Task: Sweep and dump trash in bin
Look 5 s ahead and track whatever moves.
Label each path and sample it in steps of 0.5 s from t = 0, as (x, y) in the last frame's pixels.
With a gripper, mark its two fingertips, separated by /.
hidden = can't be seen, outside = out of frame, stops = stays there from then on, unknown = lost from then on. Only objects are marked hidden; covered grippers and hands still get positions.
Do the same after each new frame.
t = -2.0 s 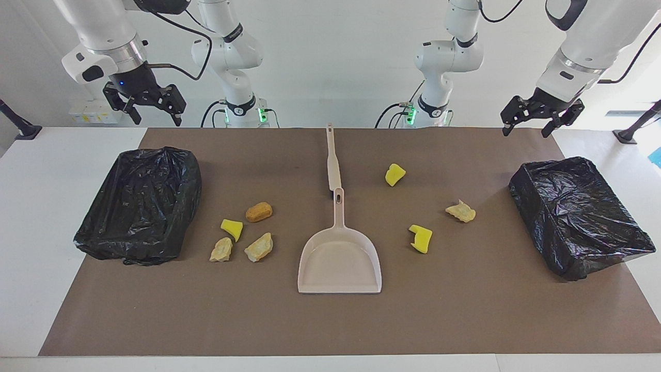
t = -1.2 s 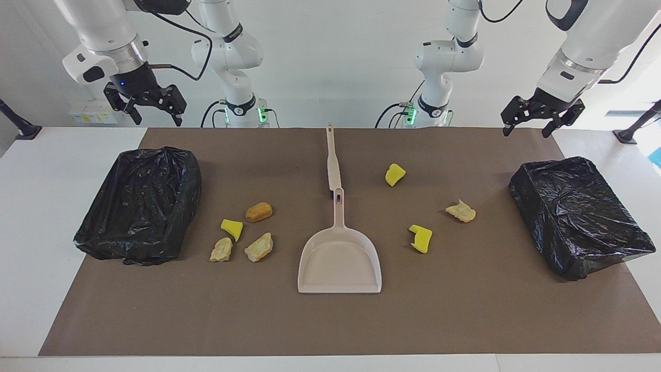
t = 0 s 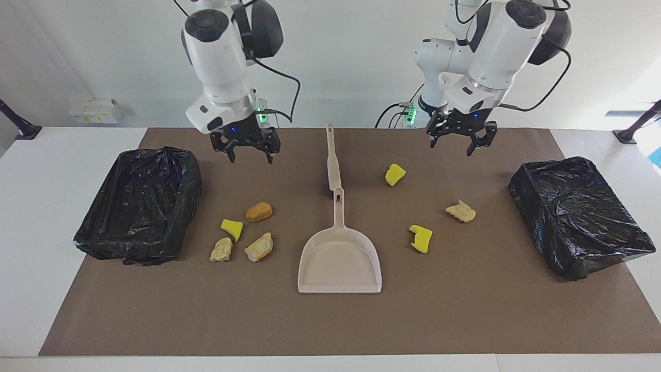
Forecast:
beige dustpan: (339, 254) (339, 254) (339, 254) (339, 254) (337, 255) (334, 256) (305, 234) (287, 219) (289, 210) (309, 205) (326, 202)
beige hand brush: (334, 162) (334, 162) hidden hidden hidden (334, 162) (330, 167) (338, 171) (370, 179) (386, 187) (407, 205)
robot's left gripper: (420, 150)/(453, 157) (379, 156)/(408, 163) (344, 148)/(369, 154) (327, 140)/(352, 146) (321, 141)/(345, 147) (321, 143)/(342, 148) (328, 149)/(336, 151) (334, 153)/(341, 154) (363, 158)/(370, 158) (383, 164)/(391, 165) (425, 191)/(433, 193)
robot's right gripper: (255, 175)/(288, 176) (287, 198)/(318, 199) (321, 208)/(350, 209) (324, 208)/(351, 208) (330, 210)/(340, 209) (320, 208)/(330, 207) (273, 190)/(283, 185) (235, 193)/(242, 185) (236, 201)/(239, 192) (275, 201)/(276, 192) (282, 200)/(284, 192)

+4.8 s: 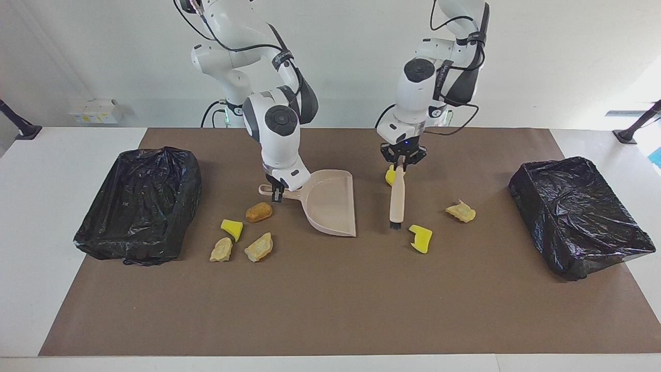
beige hand brush: (398, 194) (428, 230) (426, 225) (421, 213) (440, 203) (472, 195) (452, 191) (405, 198) (385, 189) (380, 176) (399, 156)
notched yellow sponge piece: (420, 239) (420, 239) (411, 227) (398, 214) (388, 207) (388, 207) (388, 207) (378, 208) (347, 209) (322, 209) (322, 209)
ridged croissant piece: (461, 212) (461, 212) (461, 212) (461, 212) (461, 212) (462, 209) (445, 205) (395, 206) (364, 203) (342, 199) (342, 199)
robot's left gripper: (415, 182)/(423, 183) (442, 211)/(450, 214) (445, 206)/(453, 210) (415, 181)/(422, 184) (434, 181)/(442, 181) (456, 180)/(462, 176) (441, 173)/(447, 171) (397, 176)/(405, 176) (356, 168)/(363, 169) (366, 158)/(372, 156) (377, 145)/(381, 140)

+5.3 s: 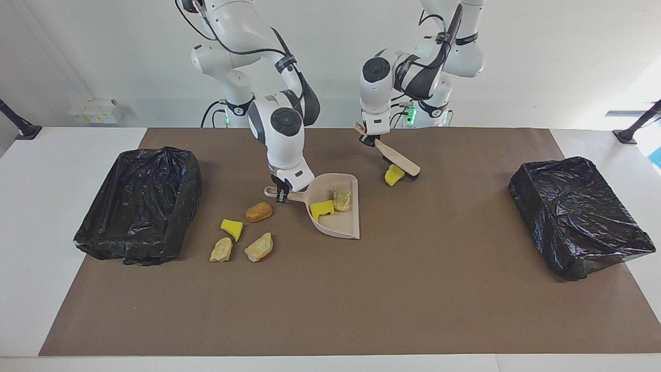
beige dustpan: (329, 205) (329, 205) (329, 205) (327, 206) (325, 207) (310, 209) (296, 211) (293, 211) (276, 202) (228, 187) (165, 169)
beige hand brush: (393, 154) (379, 173) (358, 190) (352, 187) (346, 184) (367, 190) (384, 189) (379, 175) (363, 161) (358, 157) (357, 156)
yellow sponge piece: (395, 175) (373, 191) (352, 205) (344, 207) (337, 208) (342, 209) (333, 208) (331, 208) (303, 198) (243, 185) (173, 174)
notched yellow sponge piece: (322, 209) (322, 209) (321, 209) (319, 211) (317, 214) (302, 218) (286, 219) (283, 220) (266, 215) (215, 200) (148, 181)
ridged croissant piece: (342, 199) (342, 199) (340, 200) (333, 200) (327, 200) (315, 200) (301, 199) (298, 199) (282, 192) (233, 177) (171, 158)
robot's left gripper: (371, 146)/(375, 141) (362, 161)/(368, 158) (350, 169)/(357, 170) (338, 163)/(345, 163) (338, 159)/(346, 160) (352, 164)/(360, 164) (375, 164)/(382, 163) (370, 155)/(378, 154) (348, 138)/(355, 138) (347, 141)/(358, 140) (353, 148)/(377, 143)
robot's right gripper: (283, 202)/(284, 194) (283, 202)/(284, 194) (283, 202)/(284, 194) (282, 203)/(284, 194) (277, 204)/(279, 196) (267, 205)/(270, 197) (242, 207)/(246, 198) (242, 207)/(246, 198) (229, 207)/(233, 198) (199, 194)/(203, 184) (108, 162)/(115, 153)

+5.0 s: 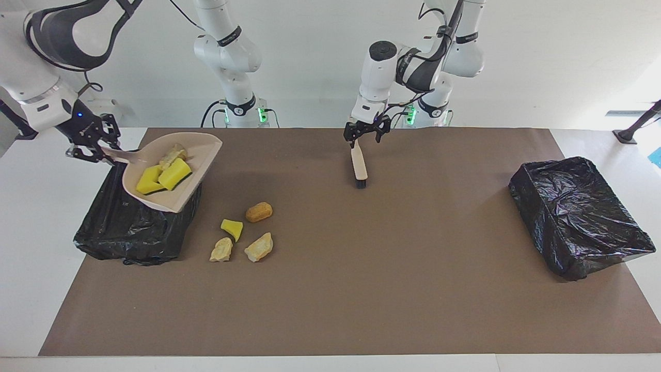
beige dustpan: (166, 169) (104, 164) (93, 167) (92, 169) (90, 165) (91, 152) (96, 141) (111, 137) (181, 170) (302, 201) (346, 229)
yellow sponge piece: (175, 175) (114, 169) (117, 179) (134, 193) stops
notched yellow sponge piece: (150, 181) (83, 170) (84, 175) (102, 183) (105, 181) (122, 175) (133, 176) stops
ridged croissant piece: (172, 158) (108, 151) (111, 159) (140, 173) (153, 181) (153, 181) (153, 181) (153, 181) hidden (153, 181) (153, 181)
robot's left gripper: (353, 148)/(376, 143) (383, 163)/(408, 156) (424, 181)/(453, 179) (457, 164)/(489, 166) (464, 152)/(497, 155) (476, 148)/(510, 150) (484, 134)/(520, 135) (490, 133)/(527, 134) stops
robot's right gripper: (110, 163)/(117, 154) (37, 143)/(45, 135) (22, 144)/(29, 135) (23, 149)/(29, 140) (18, 143)/(24, 134) (22, 129)/(28, 119) (16, 114)/(22, 104) (37, 109)/(45, 100) (122, 145)/(130, 137) (248, 187)/(253, 179) (300, 198)/(308, 191)

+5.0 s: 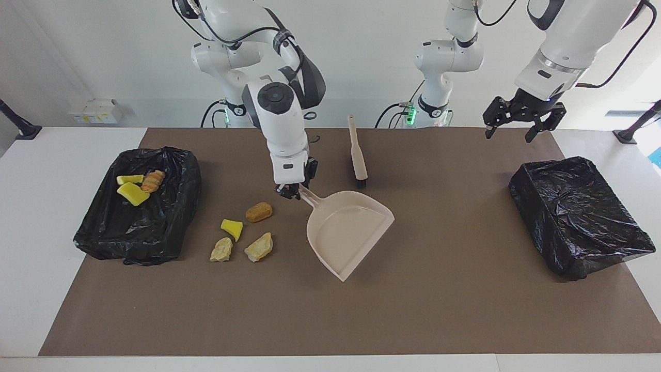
beige dustpan: (345, 228) (369, 240) (375, 244) (376, 245) (376, 245) (376, 245) (376, 245) (376, 245) (378, 250) (388, 261) (404, 255)
beige hand brush: (357, 156) hidden hidden hidden (357, 156) (357, 156) (357, 156) (357, 156) (336, 147) (286, 157) (229, 206)
robot's left gripper: (490, 136)/(527, 139) (490, 136)/(526, 139) (488, 137)/(525, 141) (482, 149)/(518, 152) (456, 174)/(491, 179) (398, 201)/(430, 206) (366, 204)/(395, 208) (357, 199)/(381, 201) (368, 203)/(377, 203) (398, 213)/(407, 216) (427, 209)/(436, 214)
robot's right gripper: (299, 198)/(307, 191) (345, 198)/(355, 195) (362, 199)/(372, 198) (357, 198)/(378, 196) (338, 155)/(367, 152) (340, 137)/(364, 132) (339, 140)/(358, 136) (348, 138)/(354, 136) (332, 125)/(339, 124) (283, 133)/(291, 133) (226, 177)/(234, 178)

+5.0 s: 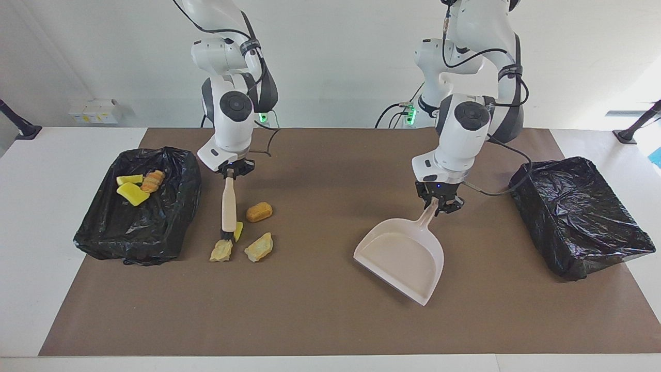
beige dustpan: (404, 255) (400, 228) (388, 212) (375, 201) (365, 202) stops
beige hand brush: (228, 206) (246, 211) (285, 206) (252, 216) (220, 230) (248, 227) (272, 224) (245, 222) (216, 229) (228, 232) (254, 227)
yellow sponge wedge: (232, 228) (242, 226) (289, 225) (259, 239) (227, 250) (247, 248) (266, 246) (267, 237) stops
brown bread roll: (259, 212) (262, 211) (298, 205) (305, 204) stops
large pale bread piece: (259, 247) (259, 247) (265, 247) (265, 247) (267, 247) (279, 245) (290, 244) stops
robot's left gripper: (427, 209)/(436, 214) (441, 198)/(447, 205) (430, 190)/(434, 198) (415, 180)/(418, 188) (405, 182)/(409, 189) stops
robot's right gripper: (226, 177)/(234, 177) (241, 183)/(249, 183) (286, 177)/(293, 177) (252, 186)/(260, 186) (211, 201)/(219, 201) (223, 208)/(231, 208) (277, 194)/(284, 193) (249, 185)/(258, 185) (198, 201)/(206, 200) (212, 209)/(221, 208) (275, 191)/(282, 189)

